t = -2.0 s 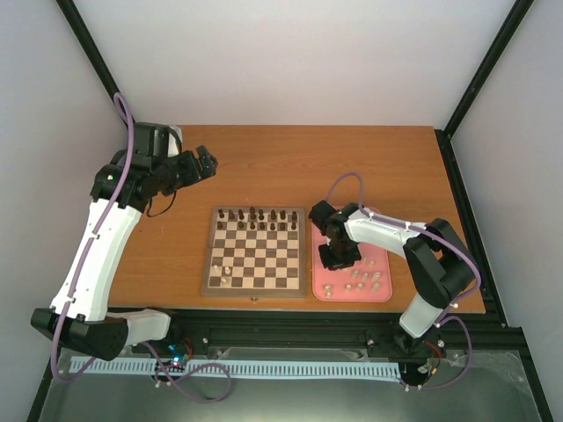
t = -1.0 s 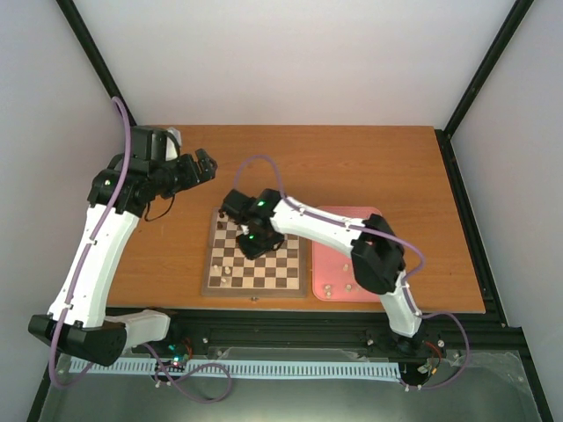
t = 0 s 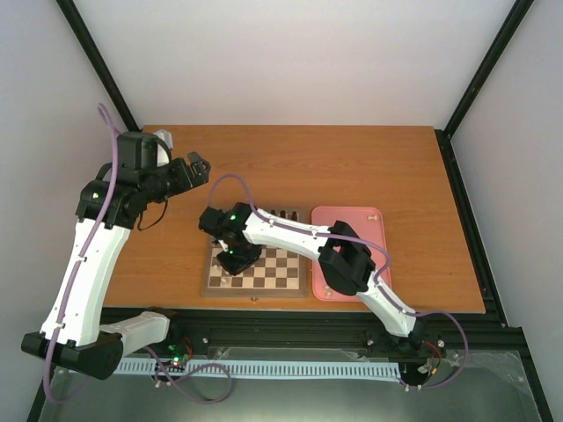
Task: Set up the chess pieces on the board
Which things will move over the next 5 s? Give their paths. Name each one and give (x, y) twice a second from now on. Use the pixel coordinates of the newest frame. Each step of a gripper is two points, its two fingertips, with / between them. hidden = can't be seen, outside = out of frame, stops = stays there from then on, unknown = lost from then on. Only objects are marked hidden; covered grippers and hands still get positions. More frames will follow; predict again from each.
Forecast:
robot's right gripper: (237, 273)/(239, 271) (238, 273)/(240, 271) (237, 274)/(241, 271) (235, 275)/(243, 269) (242, 262)/(254, 253) (327, 257)/(340, 253) (340, 265)/(352, 263) (343, 270)/(351, 268) (344, 269)/(347, 268) (310, 242)/(312, 241) (255, 258)/(257, 256)

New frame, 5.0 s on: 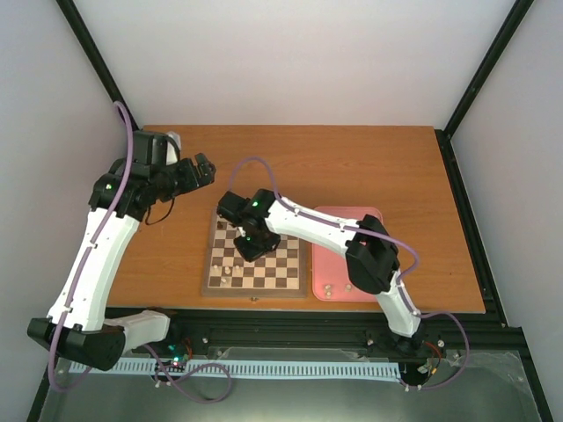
robot's right gripper: (253, 258)/(256, 256) (246, 268)/(248, 266) (248, 271)/(251, 270) (249, 273)/(251, 272) (247, 275)/(254, 270) (257, 263)/(268, 256) (333, 255)/(346, 252) (353, 256)/(365, 255) (359, 256)/(370, 255) (362, 259)/(367, 259) (362, 258)/(366, 257)

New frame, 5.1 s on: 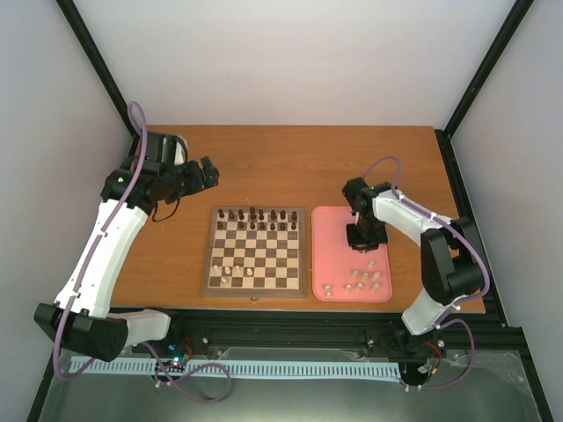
white pawn: (362, 250) hidden hidden hidden hidden hidden (259, 270) stops
robot's right gripper: (361, 251)/(364, 251) (302, 245)/(305, 244) (261, 261)/(264, 259) (259, 269)/(261, 267) (260, 271)/(263, 269) (258, 270)/(261, 268) (256, 271)/(264, 267) (255, 268)/(265, 262) (302, 240)/(315, 236) (356, 255)/(370, 254) (366, 260)/(379, 261)

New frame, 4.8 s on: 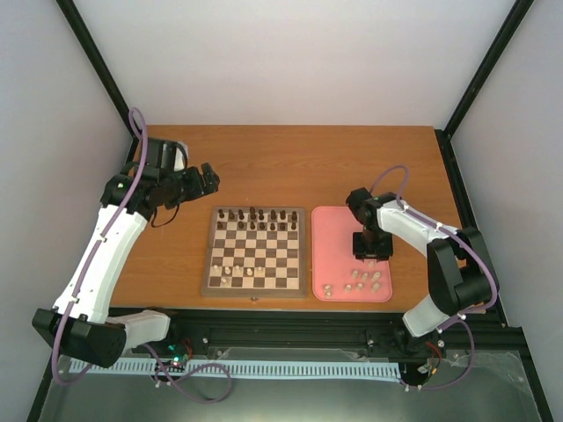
white pawn: (371, 263) (371, 263) (371, 263) hidden hidden hidden hidden hidden hidden hidden (271, 271)
robot's right gripper: (364, 259)/(377, 260) (368, 262)/(379, 263) (369, 263)/(373, 263) (367, 238)/(369, 238) (289, 249)/(292, 248) (270, 265)/(272, 263) (269, 270)/(271, 269) stops

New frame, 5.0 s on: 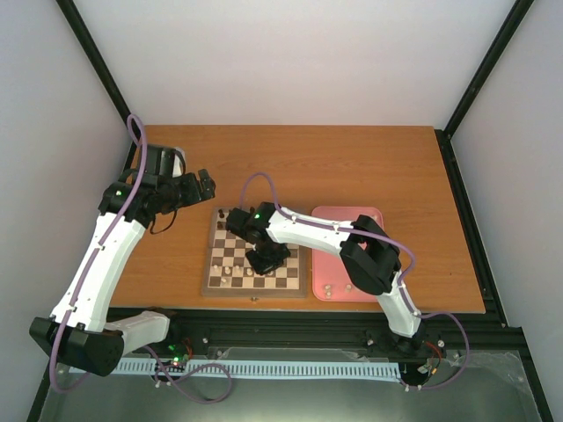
white bishop: hidden hidden (355, 273) (355, 273) (355, 273) (355, 273) (355, 273) (355, 273) (348, 251) hidden hidden
robot's left gripper: (181, 196)/(214, 185) (181, 196)/(214, 185) (181, 196)/(214, 185) (181, 196)/(214, 185) (183, 197)/(216, 185) (185, 197)/(217, 186) (186, 198)/(218, 186) (186, 199)/(218, 187) (185, 200)/(218, 188) (169, 186)/(203, 171) (144, 183)/(178, 164)
robot's right gripper: (268, 272)/(270, 271) (265, 273)/(273, 269) (266, 266)/(277, 260) (316, 242)/(328, 239) (350, 267)/(363, 265) (349, 268)/(361, 267) (349, 272)/(360, 270) (352, 274)/(357, 273) (346, 252)/(350, 252) (290, 254)/(294, 252) (239, 281)/(242, 278)

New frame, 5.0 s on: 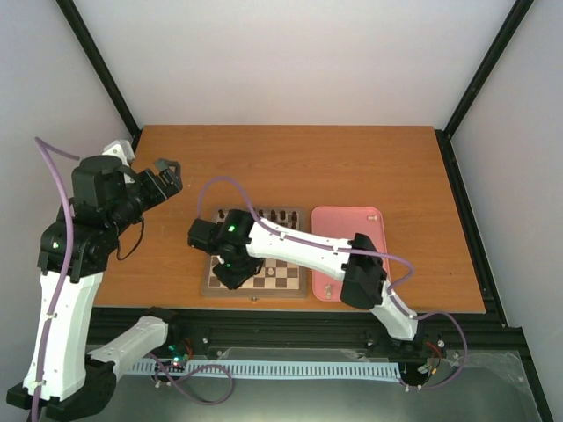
robot's left gripper: (144, 183)/(178, 164) (147, 191)/(181, 173) (147, 191)/(181, 173) (148, 192)/(182, 175) (148, 192)/(182, 175) (149, 192)/(183, 175) (149, 193)/(183, 176) (149, 193)/(184, 177) stops

